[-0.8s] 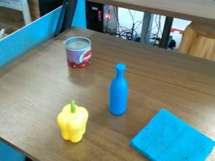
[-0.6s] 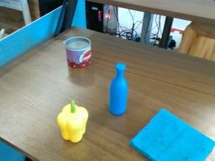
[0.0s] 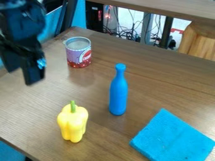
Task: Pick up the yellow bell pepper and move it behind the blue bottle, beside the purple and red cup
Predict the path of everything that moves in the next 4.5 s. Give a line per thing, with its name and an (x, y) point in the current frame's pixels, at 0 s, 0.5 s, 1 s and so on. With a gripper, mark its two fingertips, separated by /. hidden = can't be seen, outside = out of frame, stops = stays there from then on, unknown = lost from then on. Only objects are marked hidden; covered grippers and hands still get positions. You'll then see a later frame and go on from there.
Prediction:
yellow bell pepper: (73, 123) (73, 123) (73, 123) (73, 123) (72, 125) (107, 86) (145, 28) (123, 33) (112, 43) (101, 55)
black robot gripper: (34, 82)/(14, 70) (73, 118)/(54, 99) (84, 121)/(65, 102) (81, 119)/(69, 107) (76, 117)/(72, 113) (108, 70)/(104, 66) (142, 9)/(139, 6) (123, 19)/(120, 17) (112, 33)/(109, 31) (101, 46)/(99, 44)

